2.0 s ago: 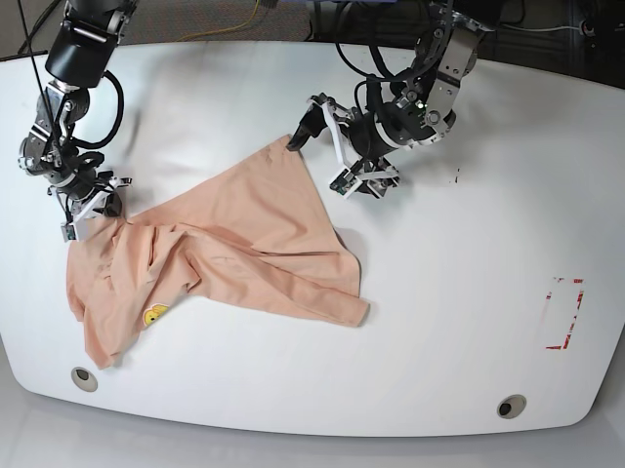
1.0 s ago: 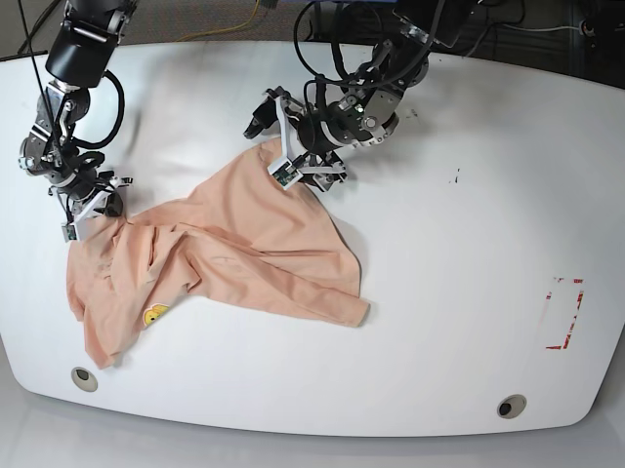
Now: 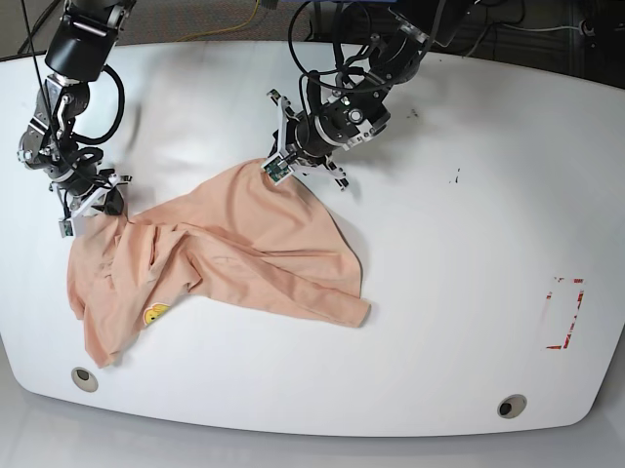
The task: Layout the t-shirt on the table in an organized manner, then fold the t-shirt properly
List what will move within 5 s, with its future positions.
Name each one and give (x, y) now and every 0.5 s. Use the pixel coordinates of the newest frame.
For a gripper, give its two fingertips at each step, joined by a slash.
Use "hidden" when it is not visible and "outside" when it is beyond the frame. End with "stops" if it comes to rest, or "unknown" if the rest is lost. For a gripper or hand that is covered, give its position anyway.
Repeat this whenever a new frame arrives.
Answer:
peach t-shirt: (214, 254) (225, 254) (259, 254) (266, 267) (267, 291) (262, 328) (280, 366) (314, 403) (301, 400) (274, 330) (280, 273)
robot's left gripper: (280, 167)/(278, 165) (325, 193)/(323, 191) (384, 231)/(381, 229) (413, 259)/(410, 257) (425, 315)/(422, 313) (445, 431)/(442, 429) outside outside outside (492, 344)/(489, 343) (482, 214)/(480, 212)
robot's right gripper: (119, 217)/(118, 217) (128, 223)/(127, 223) (140, 221)/(138, 221) (106, 252)/(104, 252) (75, 283)/(74, 283) (59, 344)/(57, 344) (68, 449)/(66, 449) outside (41, 427)/(40, 427) (82, 274)/(81, 274) (110, 196)/(108, 196)

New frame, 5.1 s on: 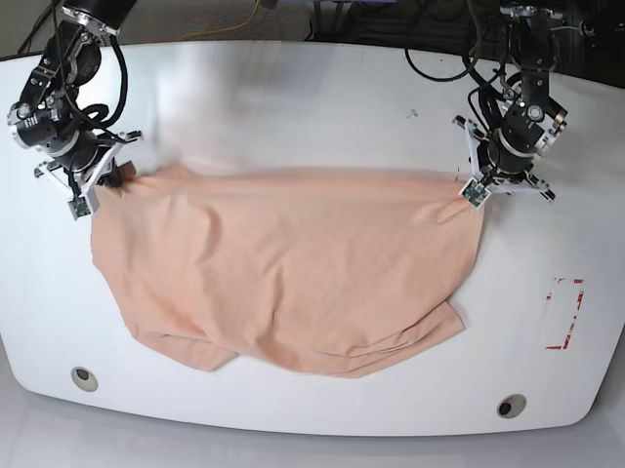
peach t-shirt: (283, 262) (291, 234) (298, 205) (291, 211) (286, 227) (286, 231) (286, 234) stops
robot's left gripper: (483, 193)/(480, 191) (492, 150)/(490, 148) (497, 125)/(495, 124) (502, 151)/(500, 149) (481, 228)/(479, 226) (474, 237)/(471, 235) (473, 228)/(471, 226) (468, 245)/(465, 243) (471, 248)/(460, 240) (504, 274)/(464, 252) (496, 248)/(460, 227)
robot's right gripper: (113, 183)/(112, 183) (122, 125)/(121, 126) (134, 93)/(133, 94) (109, 109)/(108, 109) (113, 153)/(112, 154) (121, 173)/(120, 173) (130, 185)/(129, 185) (122, 203)/(121, 203) (129, 203)/(116, 205) (126, 210)/(84, 222) (103, 183)/(59, 192)

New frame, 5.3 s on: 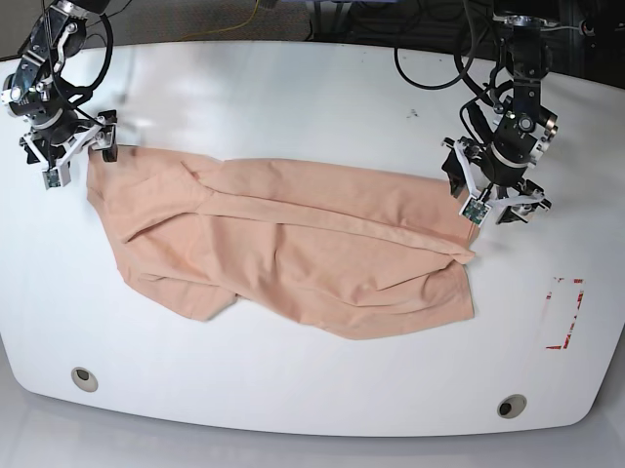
peach t-shirt: (287, 239) (287, 239) (287, 239) (287, 239) (287, 239) (287, 239) (287, 239) (289, 239) (290, 238) (296, 214) (308, 180)
robot's left gripper: (493, 225)/(458, 203) (510, 219)/(473, 200) (527, 221)/(489, 205) (531, 233)/(491, 220) (522, 236)/(472, 222) (511, 223)/(462, 212) (491, 217)/(459, 208) (480, 214)/(466, 211) (474, 211)/(472, 210) (489, 177)/(487, 176) (507, 132)/(504, 131)
robot's right gripper: (112, 164)/(71, 170) (117, 166)/(79, 167) (111, 167)/(92, 166) (103, 165)/(101, 164) (106, 166)/(104, 166) (106, 166)/(104, 166) (106, 166)/(104, 166) (106, 166)/(104, 166) (106, 164)/(104, 164) (104, 136)/(102, 137) (107, 95)/(105, 96)

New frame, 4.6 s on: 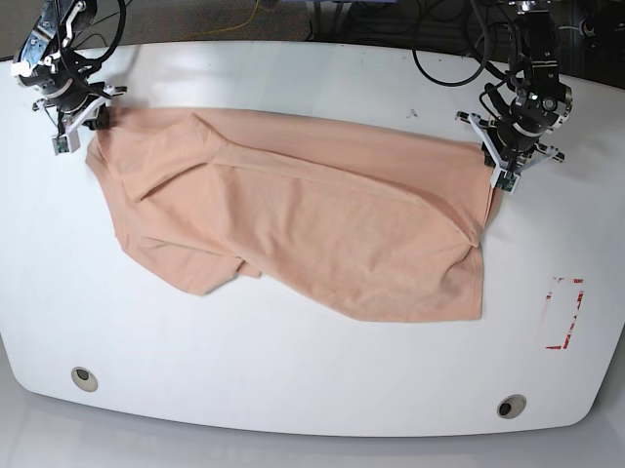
peach t-shirt: (297, 208) (311, 173) (313, 156) (322, 147) (326, 149) stops
robot's left gripper: (492, 170)/(489, 169) (510, 127)/(508, 126) (515, 110)/(512, 109) (539, 107)/(516, 95) (575, 126)/(538, 107) (613, 176)/(574, 161) (593, 266)/(550, 255) (559, 291)/(516, 275) (554, 284)/(511, 268) stops
robot's right gripper: (102, 129)/(100, 130) (108, 89)/(106, 90) (108, 72)/(105, 73) (112, 73)/(97, 76) (107, 88)/(67, 97) (79, 131)/(39, 137) (113, 201)/(74, 205) (142, 245)/(107, 246) (179, 245)/(147, 247) (203, 238)/(171, 244) (226, 225)/(192, 236)

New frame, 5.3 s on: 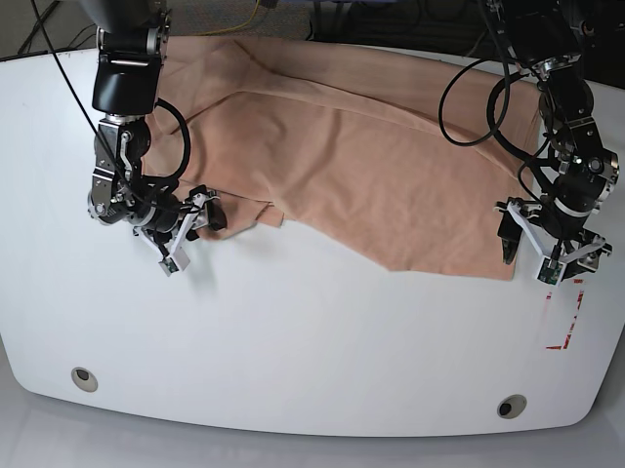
peach t-shirt: (327, 149) (324, 153) (315, 163) (309, 170) stops
robot's left gripper: (552, 282)/(510, 266) (550, 270)/(508, 254) (548, 266)/(506, 250) (545, 263)/(503, 248) (545, 264)/(503, 248) (545, 263)/(503, 247) (543, 257)/(502, 241) (542, 252)/(501, 235) (542, 252)/(500, 236) (533, 260)/(492, 243) (526, 261)/(485, 242)
robot's right gripper: (222, 224)/(203, 231) (193, 238)/(192, 238) (148, 274)/(147, 275) (141, 252)/(134, 253) (158, 250)/(112, 258) (198, 305)/(151, 318) (224, 297)/(181, 305) (215, 291)/(173, 298) (162, 314)/(118, 320) (135, 263)/(93, 262) (137, 252)/(110, 252)

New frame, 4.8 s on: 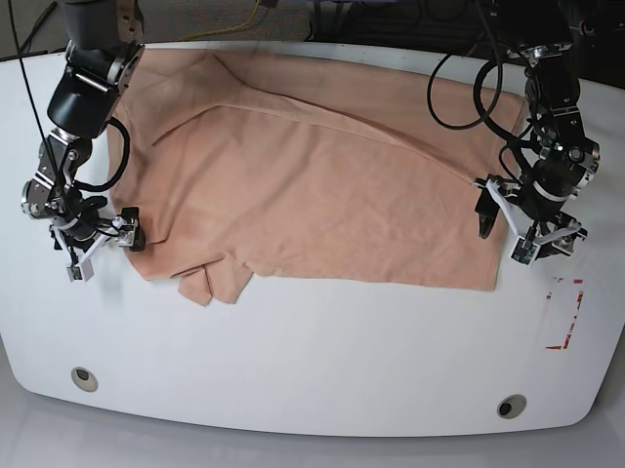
robot's left gripper: (527, 260)/(486, 242) (526, 261)/(485, 243) (533, 277)/(492, 263) (537, 296)/(491, 285) (520, 294)/(478, 288) (506, 283)/(465, 278) (500, 282)/(474, 279) (486, 280)/(485, 280) (491, 293)/(490, 292) (494, 291)/(492, 291) (506, 275)/(504, 274)
robot's right gripper: (139, 252)/(97, 251) (127, 252)/(125, 252) (127, 252)/(126, 252) (127, 252)/(127, 252) (127, 252)/(126, 252) (128, 248)/(127, 248) (128, 248)/(127, 248) (128, 248)/(127, 248) (127, 252)/(126, 252) (117, 260)/(116, 260) (110, 238)/(109, 238)

